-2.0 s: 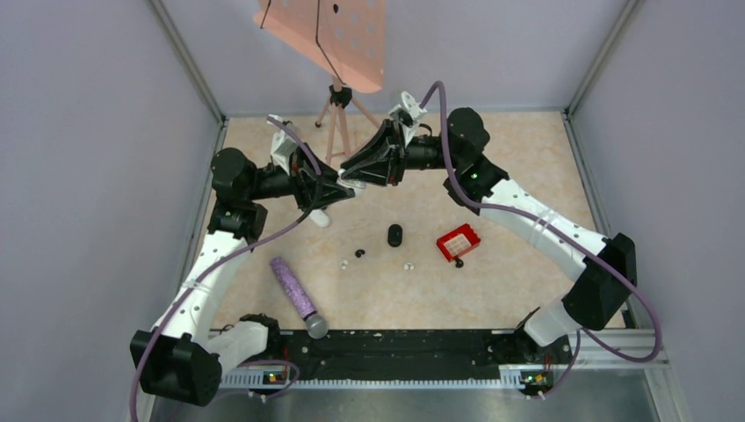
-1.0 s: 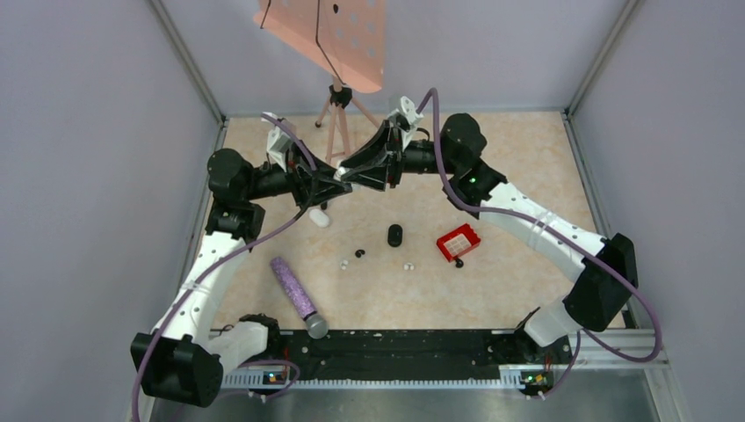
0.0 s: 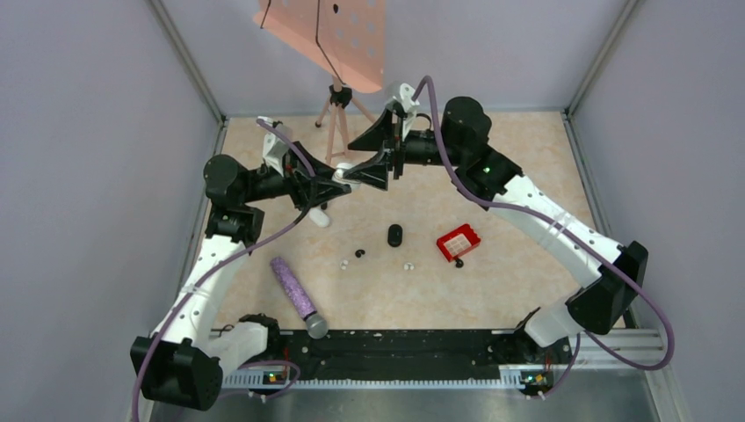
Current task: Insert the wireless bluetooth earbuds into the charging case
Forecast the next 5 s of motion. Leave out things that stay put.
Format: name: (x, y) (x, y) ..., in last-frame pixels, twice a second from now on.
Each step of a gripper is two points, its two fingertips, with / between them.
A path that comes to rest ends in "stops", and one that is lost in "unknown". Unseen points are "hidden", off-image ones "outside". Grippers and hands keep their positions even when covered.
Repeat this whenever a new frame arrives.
white charging case: (346, 176) (344, 176) (344, 177) (343, 178) (346, 183) (345, 181) (366, 220) (408, 198) (405, 203) (403, 204) hidden
robot's left gripper: (350, 178)/(351, 186) (350, 179)/(351, 188) (350, 180)/(351, 188) (350, 182)/(351, 190) (349, 187)/(350, 195) (347, 181)/(350, 187) (366, 226)/(370, 227) (409, 202)/(415, 200) (401, 207)/(415, 201) (351, 211)/(368, 218) (313, 210)/(330, 212)
robot's right gripper: (343, 174)/(347, 148) (339, 174)/(345, 148) (340, 176)/(348, 151) (343, 179)/(351, 153) (347, 198)/(351, 166) (356, 195)/(363, 161) (449, 214)/(474, 193) (464, 217)/(493, 197) (459, 221)/(487, 203) (441, 219)/(459, 206) (415, 229)/(420, 209)

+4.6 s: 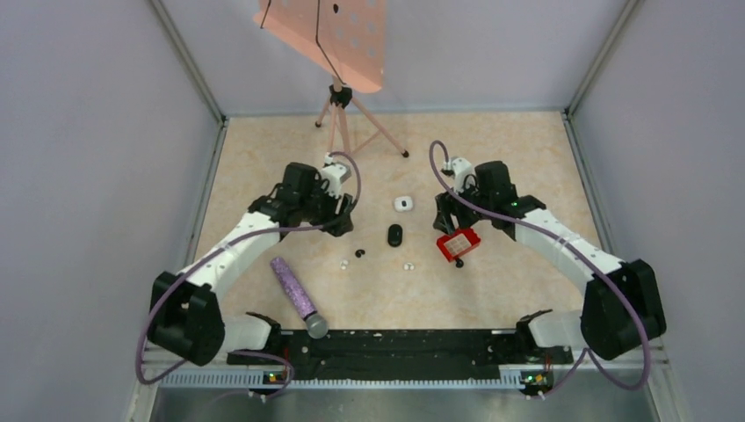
black charging case: (395, 235) (395, 235) (394, 235) (389, 234) (386, 220) (389, 177) (386, 167) (384, 162) (383, 160) (382, 160) (386, 165)
robot's left gripper: (335, 218)/(352, 227) (301, 209)/(318, 207) (275, 210)/(290, 203) (275, 210)/(290, 202) (282, 204)/(294, 198) (344, 196)/(353, 206) (375, 166)/(379, 180) (382, 159)/(386, 169) (385, 158)/(388, 167) stops
robot's right gripper: (434, 225)/(451, 213) (415, 227)/(415, 205) (403, 237)/(391, 218) (395, 237)/(384, 222) (395, 240)/(389, 230) (396, 181)/(400, 164) (393, 172)/(399, 155) (385, 171)/(391, 154) (386, 167)/(393, 150) (384, 168)/(391, 151) (384, 185)/(396, 150)

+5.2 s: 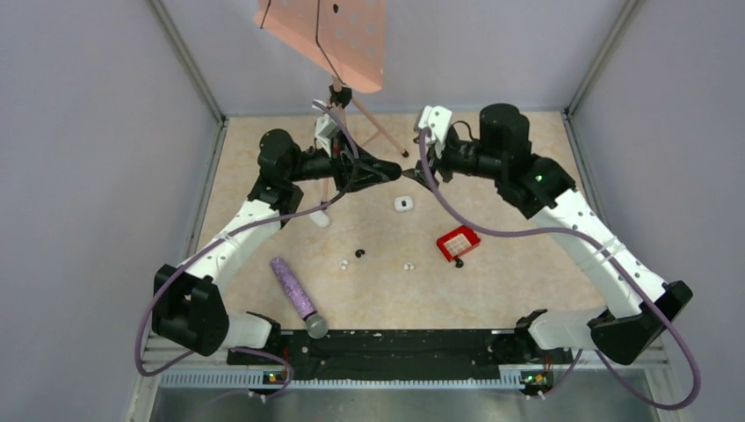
black charging case: (390, 170) (388, 181) (387, 185) (388, 186) (389, 185) (389, 185) (390, 183) (384, 179) (365, 170) (356, 166) (345, 163)
robot's left gripper: (389, 168)/(390, 176) (389, 177)/(389, 186) (390, 182)/(390, 192) (391, 185)/(391, 193) (390, 182)/(390, 192) (389, 186)/(390, 192) (388, 186)/(389, 193) (384, 184)/(385, 190) (364, 176)/(367, 180) (356, 171)/(359, 175) (345, 169)/(348, 172)
robot's right gripper: (401, 172)/(411, 143) (389, 194)/(392, 179) (389, 193)/(391, 182) (392, 191)/(393, 185) (393, 190)/(394, 184) (394, 189)/(398, 177) (400, 176)/(405, 166) (419, 161)/(427, 149) (458, 246)/(461, 243) (461, 249)/(464, 248) (462, 256)/(466, 256)

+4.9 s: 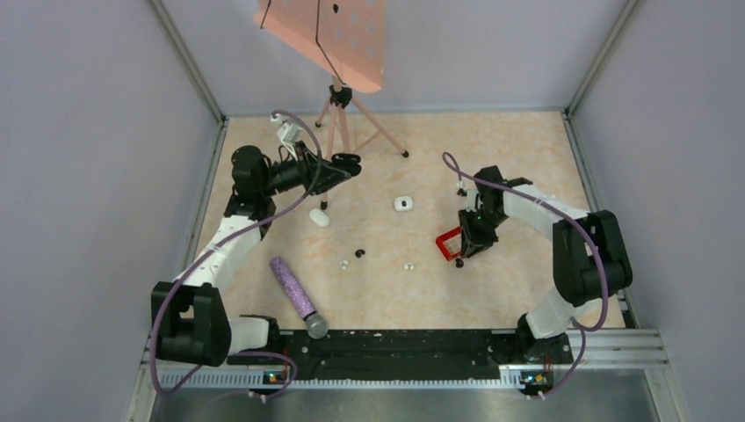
black charging case: (346, 163) (342, 161) (340, 161) (342, 162) (355, 180) (367, 201) (370, 206) stops
black earbud: (459, 263) (459, 263) (458, 264) (454, 250) (425, 215) hidden hidden hidden hidden hidden hidden
robot's left gripper: (346, 169)/(350, 173) (342, 167)/(345, 170) (341, 167)/(344, 170) (341, 167)/(344, 170) (357, 184)/(358, 190) (365, 206)/(366, 214) stops
robot's right gripper: (462, 256)/(467, 256) (460, 257)/(465, 257) (455, 261)/(462, 261) (459, 253)/(459, 253) (422, 195)/(422, 194) (380, 200)/(380, 199) (367, 200)/(367, 199) (361, 200)/(361, 198) (359, 197)/(359, 196) (364, 200)/(364, 199) (366, 204)/(366, 202)

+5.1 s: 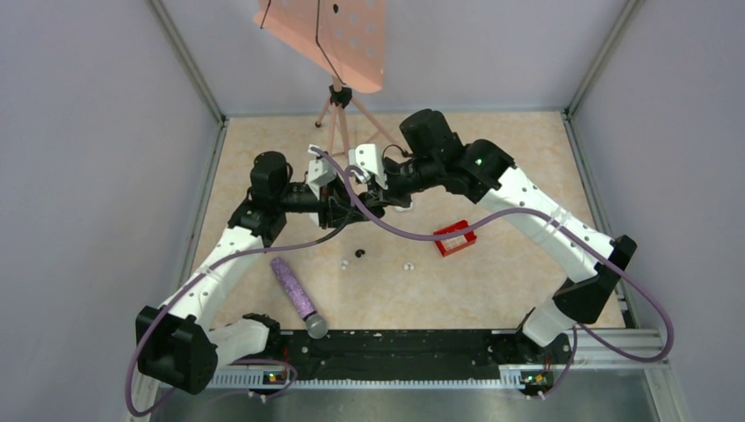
black charging case: (371, 206) (371, 206) (371, 205) (368, 204) (362, 207) (361, 208) (359, 203) (354, 201) (334, 195) (308, 187) (291, 183)
robot's left gripper: (370, 207)/(371, 216) (370, 206)/(371, 215) (370, 205)/(371, 214) (371, 204)/(371, 212) (360, 205)/(362, 213) (361, 207)/(362, 215) (359, 203)/(361, 211) (360, 207)/(361, 214) (333, 203)/(336, 208) (308, 193)/(313, 195) (293, 190)/(298, 190)
robot's right gripper: (365, 203)/(365, 202) (362, 202)/(362, 200) (363, 207)/(362, 197) (389, 185)/(392, 166) (390, 214)/(394, 196) (368, 211)/(369, 195) (368, 195)/(372, 181) (374, 181)/(380, 168) (390, 208)/(394, 201) (370, 238)/(372, 231) (361, 244)/(361, 235)

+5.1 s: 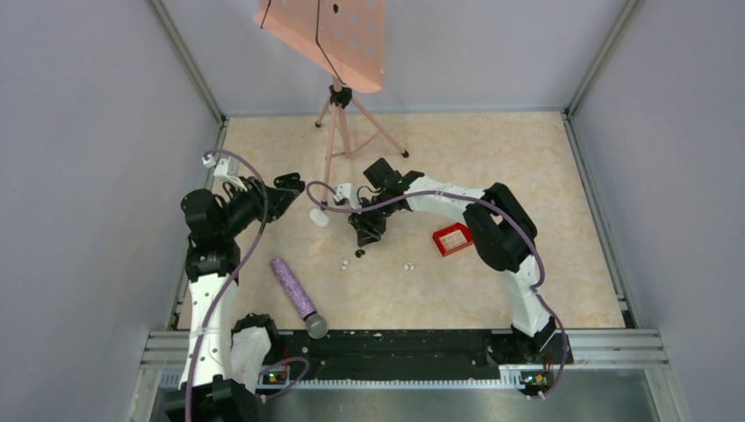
black charging case: (289, 183) (287, 184) (287, 185) (287, 185) (308, 186) (331, 188) (344, 196) stops
black earbud: (360, 253) (360, 253) (360, 255) (361, 256) (364, 220) (367, 182) (342, 181) (345, 187) (346, 189) hidden hidden
robot's left gripper: (291, 190)/(297, 190) (289, 191)/(294, 190) (288, 191)/(294, 190) (290, 192)/(295, 192) (295, 190)/(299, 190) (333, 193)/(335, 198) (344, 199)/(345, 205) stops
robot's right gripper: (358, 246)/(359, 236) (356, 254)/(356, 245) (358, 258)/(357, 249) (357, 256)/(357, 255) (373, 241)/(373, 240) (365, 176)/(366, 175) (341, 177)/(342, 175) (343, 185)/(343, 184) (346, 186)/(346, 185) (347, 191)/(347, 190) (349, 197)/(350, 189)

